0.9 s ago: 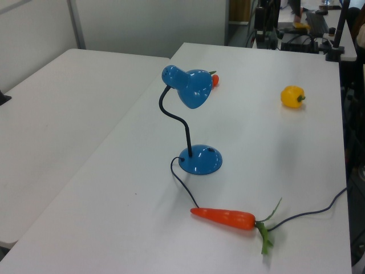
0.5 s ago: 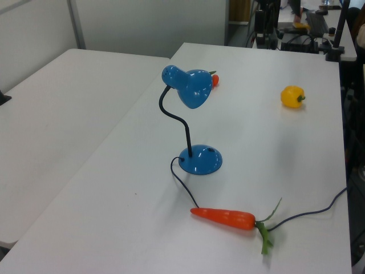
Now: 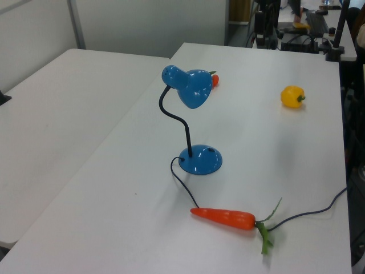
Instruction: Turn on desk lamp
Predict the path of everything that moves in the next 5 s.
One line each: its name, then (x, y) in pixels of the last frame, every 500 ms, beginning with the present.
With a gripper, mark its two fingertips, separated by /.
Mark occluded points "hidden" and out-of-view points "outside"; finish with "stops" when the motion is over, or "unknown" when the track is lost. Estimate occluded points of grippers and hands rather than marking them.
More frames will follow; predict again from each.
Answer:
gripper: (269, 35)/(261, 45) (266, 43)/(264, 46) (265, 45)/(265, 45) (254, 70)/(254, 70) (245, 106)/(245, 106) (234, 125)/(234, 126) (220, 140)/(221, 140) (214, 149)/(214, 149) (212, 148)/(212, 149) (211, 149)/(211, 149) (207, 148)/(207, 148)

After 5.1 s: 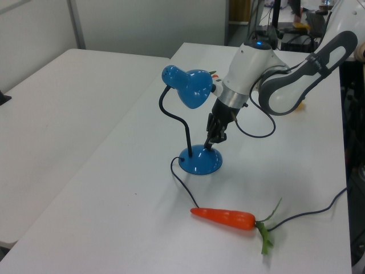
gripper: (207, 148)/(207, 148) (207, 148)/(207, 148) (207, 148)/(207, 148) (208, 148)/(208, 148) (209, 149)/(209, 149) (209, 149)/(209, 149) (209, 149)/(209, 149) (208, 150)/(208, 150) (208, 150)/(208, 150) (225, 135)/(225, 135) (250, 91)/(250, 91)

